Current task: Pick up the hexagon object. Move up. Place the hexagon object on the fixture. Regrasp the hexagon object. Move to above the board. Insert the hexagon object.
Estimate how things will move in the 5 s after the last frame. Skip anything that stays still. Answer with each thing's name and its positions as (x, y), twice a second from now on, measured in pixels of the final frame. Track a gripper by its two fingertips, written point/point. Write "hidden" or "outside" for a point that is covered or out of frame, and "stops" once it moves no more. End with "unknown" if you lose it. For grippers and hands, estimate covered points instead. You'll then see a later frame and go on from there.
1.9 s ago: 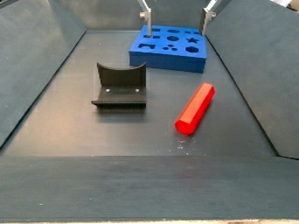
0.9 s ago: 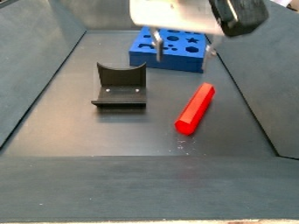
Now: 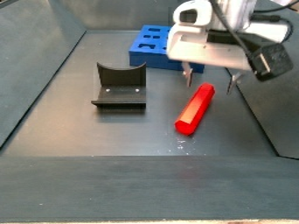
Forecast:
red hexagonal peg: (195, 108) (195, 108) (203, 111) (207, 112) (206, 111) (206, 107) (209, 97) (212, 86) (217, 69) (220, 49) (222, 28)
gripper: (190, 87)/(225, 94) (188, 100)/(221, 106) (189, 99)/(222, 105) (203, 100)/(218, 103) (203, 98)/(217, 101) (202, 96)/(217, 99) (205, 85)/(221, 88) (207, 75)/(223, 78) (211, 59)/(228, 63) (217, 40)/(235, 43) (208, 22)/(227, 24)

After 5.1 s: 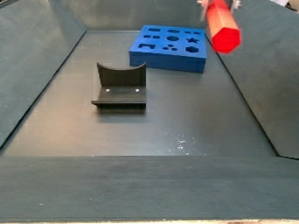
red hexagonal peg: (222, 23) (207, 13) (189, 10) (173, 16) (160, 22) (147, 29) (135, 32) (125, 35) (123, 59) (122, 69) (122, 70)
gripper: (205, 20)/(223, 21) (188, 12)/(205, 12) (172, 7)/(189, 8) (158, 12)/(175, 13) (147, 15)/(163, 15) (136, 14)/(152, 14) (127, 12)/(144, 12) (116, 12)/(133, 12) (116, 38)/(132, 38) (116, 50)/(131, 50) (110, 50)/(137, 51)

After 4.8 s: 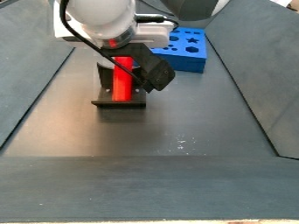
gripper: (116, 50)/(131, 50) (106, 42)/(139, 43) (101, 13)/(138, 14) outside outside outside outside outside outside outside (101, 18)/(139, 15)

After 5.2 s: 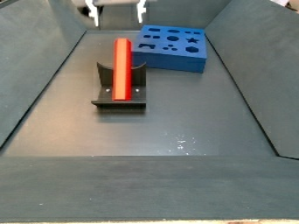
red hexagonal peg: (122, 70) (122, 70) (120, 61) (117, 33) (114, 9) (114, 0) hidden hidden hidden hidden hidden
gripper: (102, 28)/(139, 26) (105, 53)/(138, 51) (113, 47)/(128, 46) (109, 19)/(126, 19) outside outside outside outside outside outside outside

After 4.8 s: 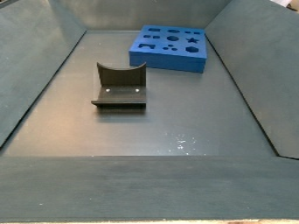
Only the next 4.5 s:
red hexagonal peg: hidden hidden (196, 0) (192, 0) (195, 12) (194, 23) (194, 25) (193, 26) (188, 36) (191, 41)
gripper: outside outside outside outside outside (188, 7)/(201, 7) (188, 6)/(202, 7) (188, 11)/(200, 12) (182, 21)/(194, 23) (186, 27)/(198, 30)

